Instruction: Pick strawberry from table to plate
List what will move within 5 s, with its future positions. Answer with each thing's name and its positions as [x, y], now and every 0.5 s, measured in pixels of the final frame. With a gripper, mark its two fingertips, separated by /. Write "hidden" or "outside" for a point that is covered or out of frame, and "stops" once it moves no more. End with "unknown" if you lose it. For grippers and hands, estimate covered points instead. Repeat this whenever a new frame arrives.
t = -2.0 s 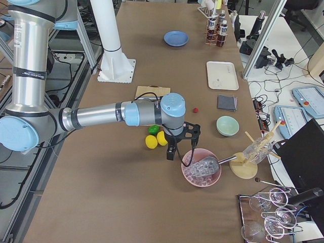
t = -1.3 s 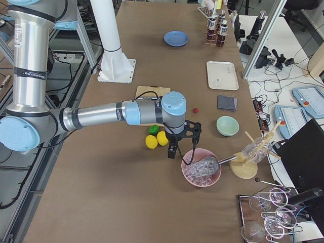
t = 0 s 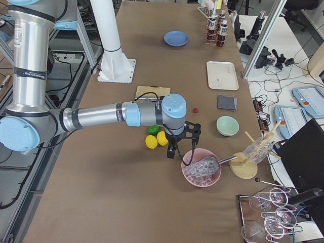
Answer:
robot's left gripper: outside outside outside outside outside outside outside outside [180, 1]/[178, 3] [182, 10]/[179, 12] [181, 22]/[179, 24]
robot's right gripper: [176, 139]/[172, 156] [176, 140]/[172, 157] [176, 139]/[172, 155] [176, 138]/[173, 155] [176, 138]/[173, 154] [176, 137]/[172, 154] [174, 137]/[170, 154] [174, 137]/[170, 154] [174, 138]/[169, 155] [175, 140]/[171, 157] [178, 147]/[176, 164]

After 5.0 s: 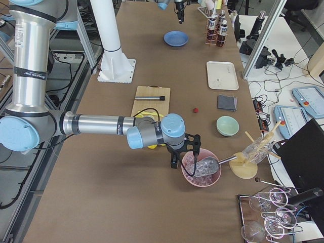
blue plate: [176, 38] [176, 38] [179, 38] [183, 37] [187, 36] [185, 46] [182, 58] [178, 70] [176, 73] stops
robot's left gripper: [181, 23]/[179, 25] [180, 30]/[177, 33] [178, 33]/[176, 35] [176, 34]/[176, 34] [186, 31]/[186, 31] [189, 38]/[189, 38] [178, 55]/[178, 55] [177, 64]/[177, 65] [176, 65]/[176, 65] [176, 59]/[176, 61] [181, 51]/[181, 54]
robot's right gripper: [178, 147]/[176, 164] [180, 144]/[178, 161] [182, 142]/[179, 159] [182, 141]/[179, 158] [189, 133]/[187, 150] [198, 118]/[196, 132] [202, 109]/[200, 122] [203, 105]/[201, 116] [202, 104]/[200, 115] [202, 104]/[200, 116] [198, 103]/[196, 114]

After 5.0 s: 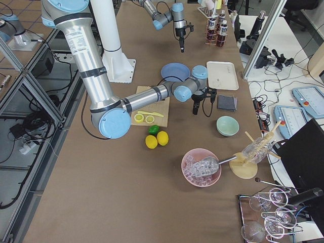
robot's left gripper: [182, 51]/[181, 54] [185, 45]/[184, 48] [188, 42]/[186, 45] [191, 38]/[189, 42] [193, 36]/[191, 40] [198, 29]/[196, 32] [200, 18]/[197, 22] [194, 9]/[192, 13] stops
robot's right gripper: [198, 103]/[196, 114] [197, 103]/[195, 113] [197, 106]/[196, 115] [196, 106]/[195, 115] [197, 108]/[197, 111] [200, 94]/[200, 98] [188, 75]/[187, 79] [178, 67]/[178, 70] [178, 69]/[178, 72] [176, 71]/[176, 73] [176, 71]/[175, 74]

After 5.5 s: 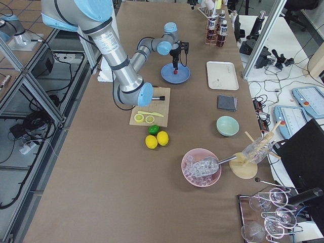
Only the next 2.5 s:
robot's left gripper: [193, 7]/[191, 10] outside/[192, 4] outside outside outside outside
robot's right gripper: [178, 61]/[177, 70] [183, 64]/[183, 73] [189, 96]/[189, 108] [188, 123]/[186, 138] [185, 144]/[183, 161] [183, 148]/[180, 166]

